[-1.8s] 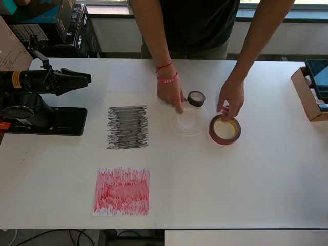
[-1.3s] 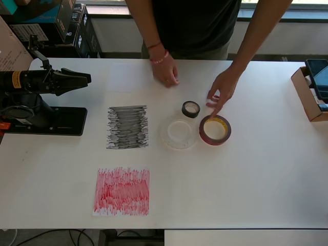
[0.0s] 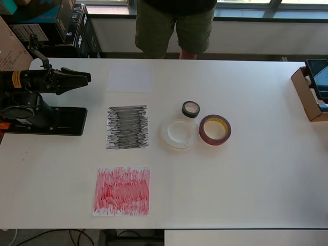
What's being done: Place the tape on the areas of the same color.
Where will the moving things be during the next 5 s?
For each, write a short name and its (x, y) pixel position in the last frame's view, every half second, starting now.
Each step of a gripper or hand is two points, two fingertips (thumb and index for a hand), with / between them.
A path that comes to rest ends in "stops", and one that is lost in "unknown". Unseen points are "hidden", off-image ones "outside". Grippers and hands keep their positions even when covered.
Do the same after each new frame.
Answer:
hand on the right: outside outside outside outside outside (217, 12)/(220, 15) (188, 4)/(192, 9) (197, 3)/(199, 6) (196, 4)/(197, 7) (192, 5)/(194, 9) (193, 5)/(195, 8)
robot's right gripper: (89, 78)/(87, 80) (89, 81)/(87, 83) (82, 65)/(76, 66) (91, 29)/(84, 28) (151, 35)/(153, 35) (166, 60)/(169, 66) (171, 62)/(175, 69) (154, 78)/(159, 85) (183, 81)/(188, 88) (196, 90)/(201, 98) (191, 95)/(195, 102)

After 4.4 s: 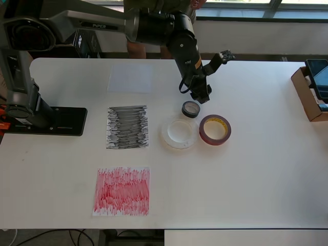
small black tape roll: (191, 109) (191, 109) (191, 109) (191, 109) (190, 110) (189, 110) (189, 112) (190, 108) (195, 83) (184, 78) (161, 84)
white tape roll: (180, 132) (180, 132) (180, 132) (180, 132) (179, 132) (179, 133) (178, 136) (180, 132) (187, 111) stops
robot's right gripper: (198, 89)/(203, 97) (193, 96)/(197, 103) (183, 98)/(187, 106) (190, 91)/(194, 98) (188, 98)/(192, 104) (186, 100)/(190, 106) (185, 106)/(187, 110) (185, 105)/(186, 106) (190, 68)/(191, 70) (184, 71)/(186, 73) (151, 80)/(153, 82)

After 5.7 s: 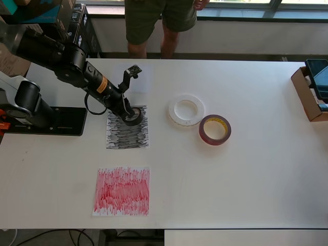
small black tape roll: (133, 116) (123, 115) (118, 120) stops
hand on the left: outside outside outside outside outside outside outside outside (139, 4)/(135, 6) (133, 10)/(130, 13) (129, 67)/(115, 79)
robot's right gripper: (130, 111)/(131, 112) (116, 111)/(117, 113) (115, 111)/(118, 116) (123, 103)/(126, 109) (147, 83)/(151, 90) (189, 90)/(193, 97) (197, 106)/(201, 113) (212, 107)/(216, 114) (221, 110)/(225, 118) (217, 105)/(220, 111) (211, 113)/(214, 119)

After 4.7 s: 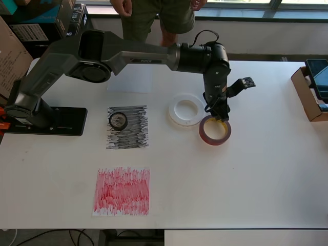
small black tape roll: (118, 121) (118, 121) (117, 172) (124, 186) (126, 189) stops
red tape roll: (215, 130) (215, 130) (215, 130) (216, 127) (211, 129) (190, 128) (150, 139) (124, 152) (121, 163) stops
hand on the left: (131, 12)/(128, 16) (128, 103)/(106, 121) (127, 164)/(109, 183) (136, 51)/(128, 57) (128, 7)/(124, 10) (131, 1)/(127, 3) outside outside outside outside outside
hand on the right: (191, 7)/(194, 10) outside outside outside (191, 5)/(193, 9) (193, 2)/(195, 5) stops
robot's right gripper: (214, 107)/(218, 114) (208, 114)/(212, 121) (205, 117)/(208, 124) (208, 116)/(210, 118) (209, 112)/(211, 114) (185, 118)/(187, 121) (146, 120)/(147, 123) (118, 137)/(119, 140) (120, 143)/(121, 147) stops

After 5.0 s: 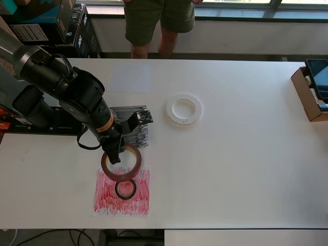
red tape roll: (121, 162) (121, 162) (121, 162) (121, 163) (119, 166) (118, 166) (124, 167) (156, 165) (192, 162) (204, 167) (202, 170)
robot's right gripper: (120, 144)/(121, 147) (120, 144)/(121, 147) (120, 144)/(121, 147) (119, 145)/(120, 148) (119, 147)/(119, 150) (119, 147)/(119, 150) (122, 147)/(123, 150) (152, 153)/(153, 156) (188, 144)/(189, 147) (199, 149)/(201, 152) (196, 150)/(200, 158)

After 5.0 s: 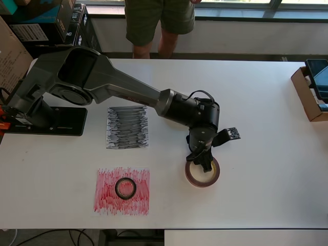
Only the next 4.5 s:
small black tape roll: (126, 189) (126, 189) (126, 189) (126, 189) (126, 190) (132, 197) stops
hand on the left: outside outside outside (135, 3)/(131, 5) (142, 3)/(137, 5) stops
hand on the right: (191, 1)/(194, 4) (192, 1)/(194, 4) (193, 2)/(195, 5) (198, 2)/(201, 5) (198, 1)/(200, 4) stops
robot's right gripper: (196, 150)/(200, 158) (201, 138)/(205, 148) (155, 147)/(159, 158) (116, 156)/(120, 166) (115, 170)/(118, 178) (130, 174)/(133, 183) (126, 148)/(130, 158) (118, 168)/(120, 180) (132, 178)/(134, 190) (126, 174)/(128, 185)

